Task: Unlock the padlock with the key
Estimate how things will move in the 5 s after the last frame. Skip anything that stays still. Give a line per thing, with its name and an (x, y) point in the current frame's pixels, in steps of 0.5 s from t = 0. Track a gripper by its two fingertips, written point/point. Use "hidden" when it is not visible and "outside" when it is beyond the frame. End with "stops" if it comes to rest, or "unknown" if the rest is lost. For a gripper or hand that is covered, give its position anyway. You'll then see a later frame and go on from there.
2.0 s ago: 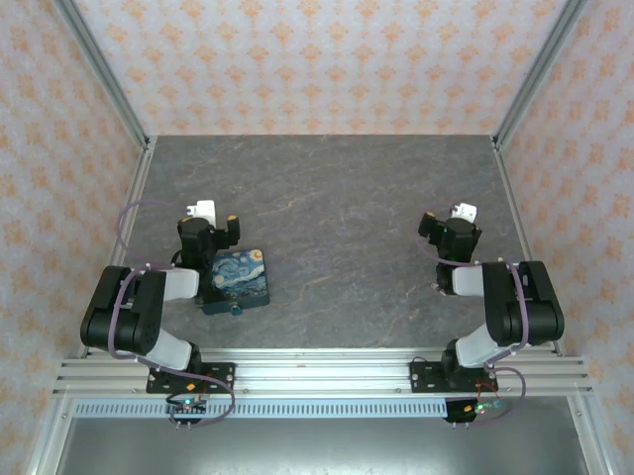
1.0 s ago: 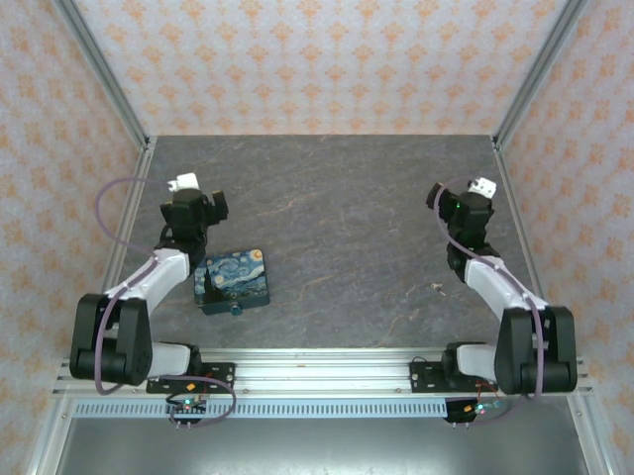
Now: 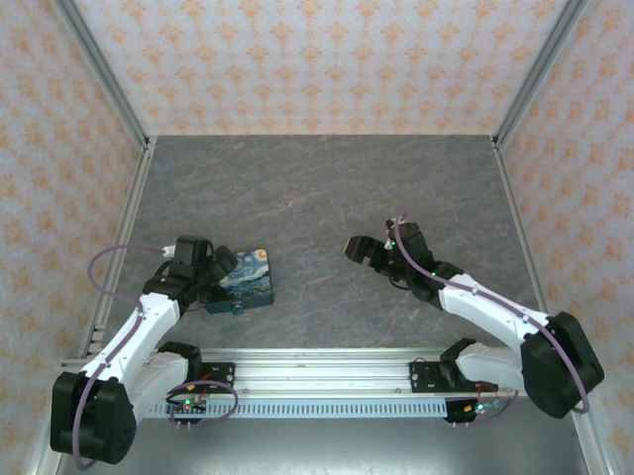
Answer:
blue Starry Night tin box: (238, 281) (280, 282) (307, 278) (315, 263) (322, 252) stops
small teal padlock: (238, 310) (276, 310) (302, 306) (312, 292) (321, 281) stops
small silver key: hidden hidden hidden hidden (437, 288) (436, 288) (436, 288) (435, 287) (431, 287) (422, 288) (419, 288)
robot's left gripper: (199, 281)/(227, 259) (251, 275)/(279, 259) (272, 273)/(301, 259) (282, 254)/(312, 240) (286, 247)/(314, 231) (259, 240)/(287, 222) (263, 244)/(292, 227) stops
robot's right gripper: (350, 246)/(374, 256) (333, 262)/(352, 269) (334, 267)/(341, 271) (344, 243)/(348, 246) (350, 232)/(365, 244) (420, 247)/(436, 267) (427, 261)/(446, 281) (424, 266)/(442, 285) (422, 267)/(438, 285) (406, 267)/(422, 283) (409, 269)/(428, 281)

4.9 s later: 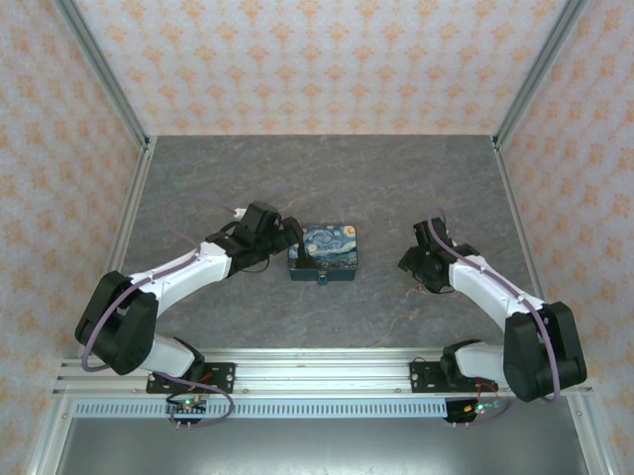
small silver key: (419, 288) (419, 288) (419, 288) (412, 291) (401, 318) (399, 324) (399, 324) (399, 324) (398, 324) (395, 323) (390, 320)
robot's right gripper: (408, 265)/(427, 278) (406, 279)/(425, 288) (408, 282)/(424, 288) (412, 282)/(416, 284) (403, 278)/(416, 284) (389, 297)/(404, 302) (388, 315)/(403, 317) (389, 318)/(402, 320) (391, 320)/(401, 321) (393, 323)/(402, 324) (396, 322)/(399, 323)

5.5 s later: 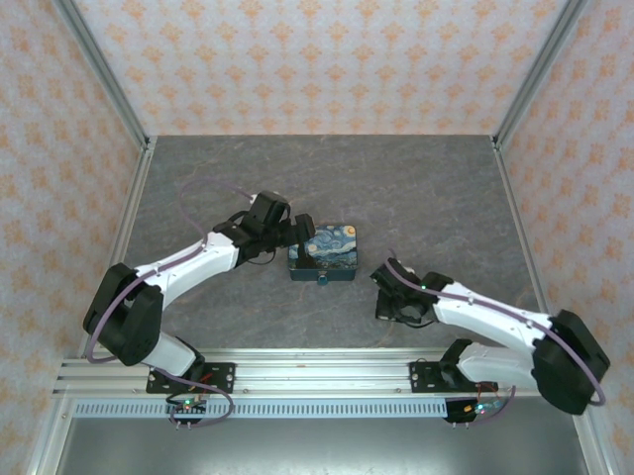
small silver key: (385, 318) (363, 280) (351, 262) (348, 259) (348, 259) (348, 259) (347, 260) (341, 240) (341, 223) (342, 217) (343, 214)
robot's left gripper: (276, 237)/(308, 227) (291, 237)/(318, 224) (320, 251)/(341, 238) (332, 257)/(350, 248) (338, 259)/(350, 252) (341, 258)/(348, 255) (346, 257)/(347, 257) (343, 246)/(343, 246) (339, 214)/(339, 214) (340, 205)/(340, 205) (340, 206)/(340, 206)
robot's right gripper: (388, 310)/(389, 310) (366, 276)/(366, 276) (352, 267)/(352, 267) (350, 265)/(350, 265) (350, 265)/(350, 265) (350, 265)/(350, 265) (349, 265)/(349, 265) (362, 239)/(372, 249) (354, 224)/(359, 234) (350, 211)/(353, 218) (347, 207)/(348, 211)

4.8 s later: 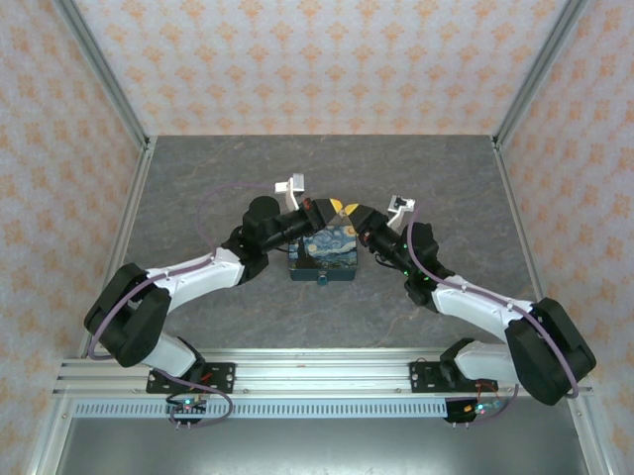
blue Starry Night tin box: (323, 252) (323, 252) (323, 252) (323, 252) (323, 252) (323, 252) (323, 252) (325, 250) (330, 244) (335, 239) (337, 237)
small silver key: (343, 214) (343, 214) (342, 214) (341, 215) (341, 216) (343, 220) (340, 228) stops
robot's left gripper: (340, 205)/(340, 205) (340, 206)/(340, 206) (341, 206)/(341, 206) (341, 207)/(341, 206) (339, 207)/(340, 206) (301, 220)/(320, 210) (286, 292)/(309, 292) (303, 282)/(323, 286) (314, 270)/(333, 275) (330, 268)/(345, 271) (332, 261)/(346, 262)
robot's right gripper: (347, 208)/(349, 212) (344, 208)/(345, 211) (343, 210)/(344, 212) (342, 211)/(343, 213) (343, 212)/(343, 212) (349, 222)/(349, 222) (348, 234)/(349, 234) (340, 235)/(340, 235) (339, 230)/(339, 230) stops

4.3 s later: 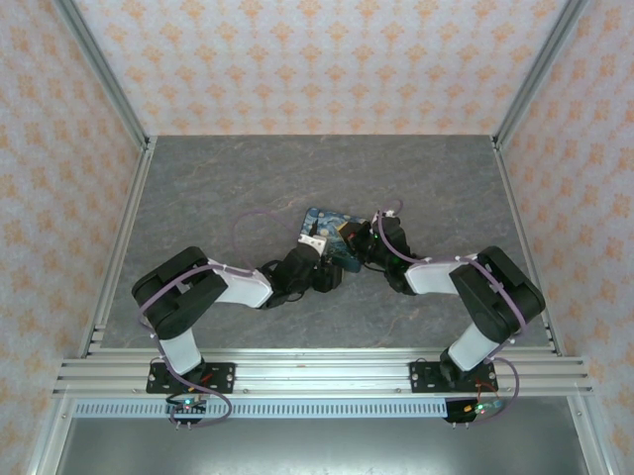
small silver key: (335, 227) (336, 226) (337, 226) (337, 225) (336, 225) (336, 225) (336, 225) (336, 225) (336, 225) (336, 225) (342, 238)
robot's left gripper: (323, 267)/(339, 271) (332, 261)/(346, 263) (332, 261)/(346, 262) (337, 261)/(350, 261) (339, 260)/(353, 258) (342, 260)/(356, 258) (343, 261)/(354, 257) (344, 258)/(351, 255) (343, 260)/(353, 256) (344, 259)/(352, 256) (345, 257)/(347, 256)

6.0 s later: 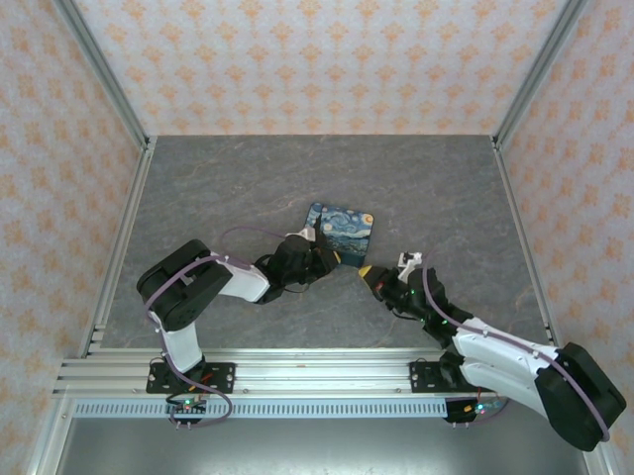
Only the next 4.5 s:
small silver key: (358, 270) (358, 276) (355, 272) (350, 268) (349, 266) (349, 265) (349, 265) (348, 265) (349, 262) (349, 258)
robot's right gripper: (362, 271)/(362, 271) (365, 278)/(365, 278) (359, 272)/(359, 272) (356, 270)/(356, 270) (353, 268)/(353, 268) (353, 266)/(353, 266) (353, 267)/(353, 267) (352, 266)/(352, 266) (354, 262)/(354, 262) (354, 256)/(354, 256)

